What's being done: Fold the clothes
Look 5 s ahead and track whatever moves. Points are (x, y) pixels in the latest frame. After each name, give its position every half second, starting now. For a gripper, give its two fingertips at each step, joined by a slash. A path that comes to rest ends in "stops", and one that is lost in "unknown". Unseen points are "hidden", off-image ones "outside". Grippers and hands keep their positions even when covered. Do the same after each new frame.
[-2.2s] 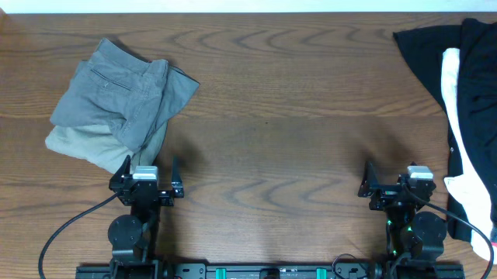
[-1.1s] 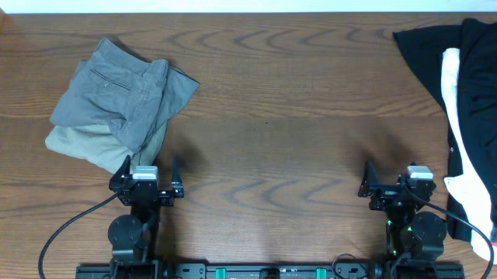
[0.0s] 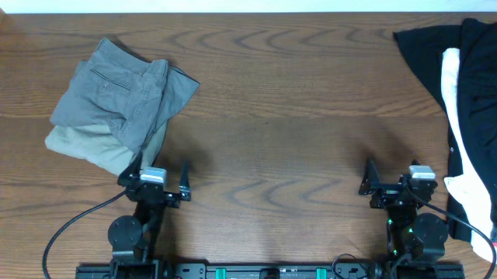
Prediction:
dark leggings with red waistband: (480, 112) (480, 112) (480, 112) (480, 112) (480, 112) (480, 112) (480, 103) (480, 81) (440, 77) (387, 86) (384, 84)
robot's left gripper: (145, 153)/(186, 160) (156, 151)/(195, 162) (152, 122)/(191, 125) (160, 120)/(196, 116) stops
robot's right gripper: (369, 158)/(411, 160) (370, 148)/(412, 143) (353, 115)/(388, 117) (352, 97)/(387, 103) (427, 98)/(459, 117) (494, 138)/outside outside outside (436, 73)/(438, 74) (326, 77)/(346, 79) (358, 105)/(382, 110)

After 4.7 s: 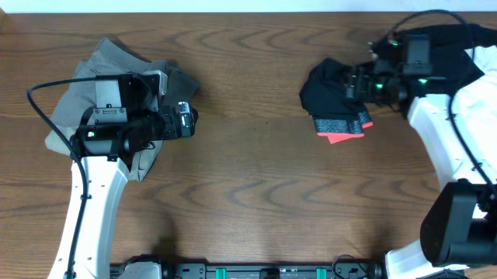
dark leggings with red waistband: (384, 84) (382, 85) (368, 94) (346, 105) (324, 116) (317, 117) (304, 116) (285, 116) (282, 118) (281, 117) (287, 115)
robot's left gripper: (160, 117)/(196, 113) (160, 117)/(196, 113) (160, 116)/(196, 113) (160, 118)/(196, 115) (165, 120)/(199, 117) (184, 122)/(204, 119) (196, 123)/(196, 122) (169, 111)/(170, 111) (169, 115)/(170, 115) stops
robot's right gripper: (346, 84)/(369, 89) (338, 117)/(358, 119) (265, 108)/(265, 108) (214, 123)/(224, 113) (296, 99)/(313, 102) (334, 100)/(358, 102) (362, 95)/(389, 100) (396, 86)/(426, 96) (378, 95)/(403, 104) (376, 86)/(396, 93) (401, 69)/(401, 69)

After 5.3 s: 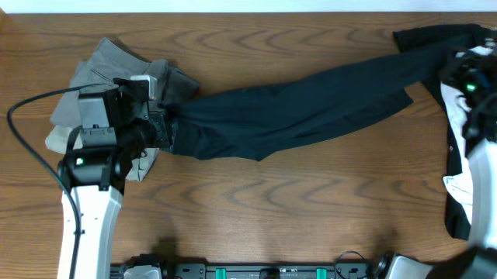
dark leggings with red waistband: (299, 110) (318, 109) (294, 133) (254, 150) (271, 88) (270, 97) stops
robot's left gripper: (168, 115)/(169, 115) (174, 100)/(175, 101) (141, 119)/(142, 120) (109, 95)/(111, 95) (189, 29)/(192, 29) (172, 52)/(203, 53) (164, 81)/(197, 83) (163, 86)/(197, 87) stops
robot's right gripper: (460, 46)/(460, 46) outside outside outside (469, 29)/(476, 33) (430, 59)/(447, 69) (372, 83)/(390, 89) (282, 146)/(297, 139) (264, 168)/(278, 155) (260, 175)/(273, 160) (269, 161)/(270, 160)

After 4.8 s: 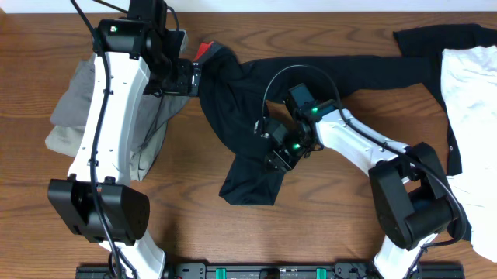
dark leggings with red waistband: (270, 97) (270, 97) (270, 97) (285, 96) (295, 95) (303, 98) (305, 99) stops
robot's right gripper: (264, 168)/(269, 163) (277, 156)/(294, 145) (281, 154)/(292, 148) (323, 151)/(323, 151) (415, 131)/(415, 131) (438, 143)/(443, 145) (414, 144)/(434, 155) (385, 179)/(403, 190) (396, 196)/(396, 196) (407, 177)/(418, 185) (401, 184)/(415, 197)

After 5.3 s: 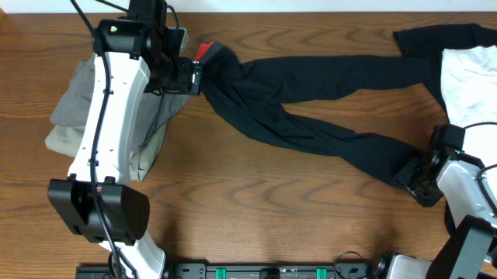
dark leggings with red waistband: (308, 100) (308, 100) (308, 100) (304, 98) (308, 105) (309, 107) (309, 107) (309, 107) (310, 107) (306, 116) (296, 133)
robot's left gripper: (163, 86)/(198, 87) (163, 86)/(198, 87) (163, 86)/(198, 87) (163, 85)/(198, 87) (163, 86)/(198, 87) (163, 86)/(198, 88) (163, 86)/(198, 88) (173, 96)/(209, 96) (209, 96)/(229, 96) (221, 127)/(222, 127) (203, 150)/(221, 146)
robot's right gripper: (403, 182)/(417, 195) (403, 185)/(414, 196) (414, 194)/(414, 194) (436, 154)/(437, 154) (446, 136)/(453, 145) (423, 163)/(435, 180) (441, 163)/(444, 166) (482, 140)/(484, 144) (454, 127)/(460, 135) (449, 124)/(455, 133) (450, 122)/(457, 131)

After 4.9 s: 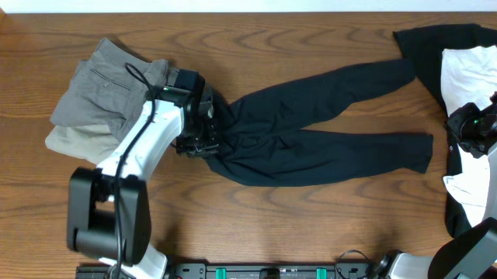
dark leggings with red waistband: (297, 133) (295, 133) (295, 133) (295, 133) (295, 132) (294, 131) (293, 124) (297, 125) (294, 128) (285, 131) (276, 131)
robot's left gripper: (209, 153)/(218, 151) (183, 119)/(212, 118) (203, 111)/(204, 111) (194, 86)/(209, 87) (194, 107)/(213, 108) (205, 82)/(206, 83) (193, 75)/(208, 76) (174, 90)/(203, 91) (192, 111)/(194, 111) (164, 132)/(165, 132) (159, 131)/(162, 131)
robot's right gripper: (450, 122)/(457, 131) (450, 121)/(458, 130) (450, 121)/(458, 131) (450, 120)/(458, 131) (447, 119)/(456, 130) (447, 119)/(457, 130) (447, 118)/(457, 130) (440, 120)/(451, 133) (427, 123)/(438, 135) (421, 138)/(435, 152) (404, 163)/(419, 176)

